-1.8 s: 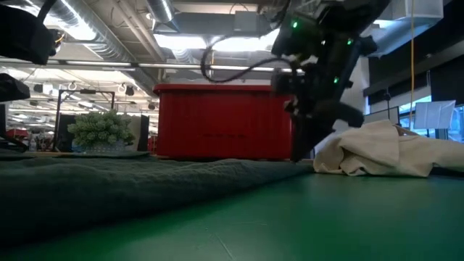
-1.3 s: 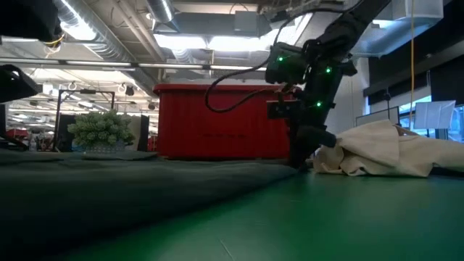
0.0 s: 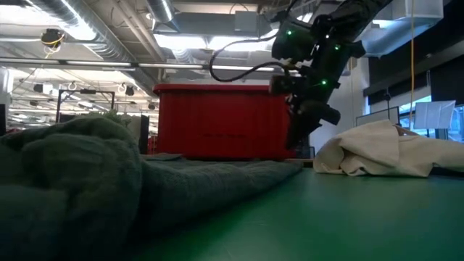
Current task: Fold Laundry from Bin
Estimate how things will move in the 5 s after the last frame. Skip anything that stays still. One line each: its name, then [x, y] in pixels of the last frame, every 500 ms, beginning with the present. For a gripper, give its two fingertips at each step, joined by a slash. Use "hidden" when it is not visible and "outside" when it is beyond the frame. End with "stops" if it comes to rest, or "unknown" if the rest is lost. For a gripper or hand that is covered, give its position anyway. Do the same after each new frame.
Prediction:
dark green cloth: [98, 185] [98, 185] [98, 185] [98, 185] [98, 185] [98, 185] [98, 185] [97, 184] [94, 181] [91, 177] [87, 171]
left gripper: outside outside outside outside outside outside outside [46, 141]/[58, 128] [42, 118]/[52, 108] [37, 96]/[47, 87] [41, 66]/[50, 60]
right gripper: [289, 149]/[286, 147] [285, 148]/[281, 145] [280, 146]/[277, 143] [249, 134]/[246, 131] [211, 120]/[208, 117] [173, 106]/[171, 103] [155, 108]/[152, 104] [151, 111]/[147, 108] [183, 105]/[176, 103] [214, 100]/[205, 98] [241, 95]/[230, 94]

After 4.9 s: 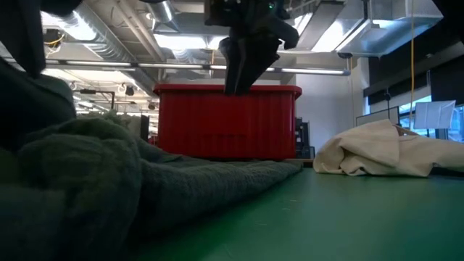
dark green cloth: [88, 174] [90, 176] [93, 181] [93, 181] [93, 181] [94, 181] [96, 181] stops
left gripper: [33, 78]/[42, 71] [44, 61]/[52, 56] [63, 104]/[75, 96] [82, 135]/[97, 126] [89, 143]/[106, 138] [101, 150]/[118, 147] [128, 151]/[138, 149] [147, 139]/[152, 137] [172, 121]/[177, 118] [193, 122]/[198, 119] [206, 135]/[213, 130]
right gripper: [240, 95]/[228, 94] [255, 107]/[247, 106] [268, 102]/[260, 100] [268, 89]/[261, 86] [263, 82]/[258, 78] [258, 76]/[255, 71] [258, 75]/[254, 71] [267, 83]/[262, 79] [279, 95]/[273, 91] [283, 96]/[276, 92] [289, 99]/[281, 94]

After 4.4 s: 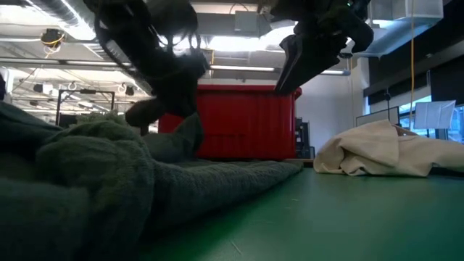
left gripper: [190, 118]/[195, 115] [206, 137]/[212, 133] [208, 125]/[218, 115] [187, 123]/[198, 114] [167, 124]/[177, 117] [147, 128]/[156, 123] [120, 131]/[128, 127] [62, 132]/[69, 130] [4, 134]/[11, 132] outside outside
right gripper: [281, 96]/[275, 92] [288, 98]/[280, 94] [293, 102]/[285, 98] [275, 93]/[270, 89] [258, 94]/[254, 90] [240, 100]/[237, 96] [223, 106]/[220, 103] [208, 113]/[205, 109] [192, 119]/[189, 115] [181, 142]/[178, 138] [198, 156]/[196, 152]

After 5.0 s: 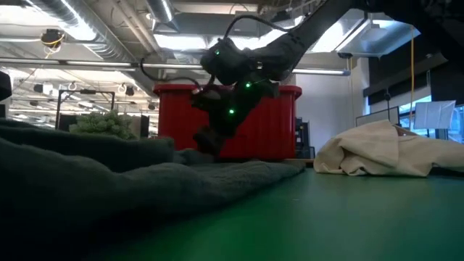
right gripper: [198, 156]/[196, 152] [223, 155]/[220, 152] [223, 139]/[220, 137] [237, 159]/[233, 157] [240, 142]/[236, 139] [241, 116]/[237, 113] [241, 90]/[238, 86] [248, 87]/[242, 83] [231, 68]/[227, 64] outside [245, 63]/[235, 49]

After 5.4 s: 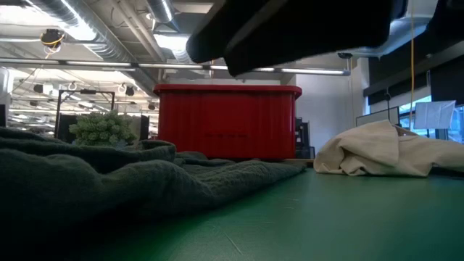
dark green cloth: [108, 184] [108, 184] [108, 184] [107, 184] [106, 184] [105, 183] [112, 184] [151, 188] [185, 190] [196, 190] [196, 190]
right gripper: [231, 71]/[193, 57] [182, 103]/[133, 62] [181, 178]/[126, 108] [161, 185]/[112, 121] [135, 176]/[97, 125] [112, 156]/[91, 130] [170, 178]/[165, 167] [236, 163]/[225, 158] [335, 181]/[289, 158] [381, 196]/[270, 149] [323, 199]/[203, 145]

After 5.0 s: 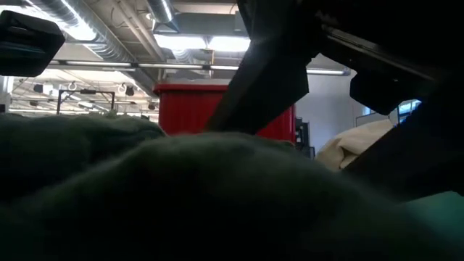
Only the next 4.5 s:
dark green cloth: [196, 190] [221, 159] [211, 140] [202, 121] [192, 102] [202, 125] [209, 143] [212, 157] [206, 157] [204, 157]
left gripper: outside outside outside outside outside [158, 69]/[162, 64] [161, 99]/[166, 95] [167, 148]/[173, 146] [172, 148]/[185, 144] [177, 138]/[186, 135]
right gripper: [323, 199]/[203, 145] [290, 138]/[257, 109] outside outside outside [279, 71]/[277, 65] [282, 101]/[279, 95] [287, 151]/[283, 146] [291, 154]/[287, 149] [289, 142]/[285, 138]

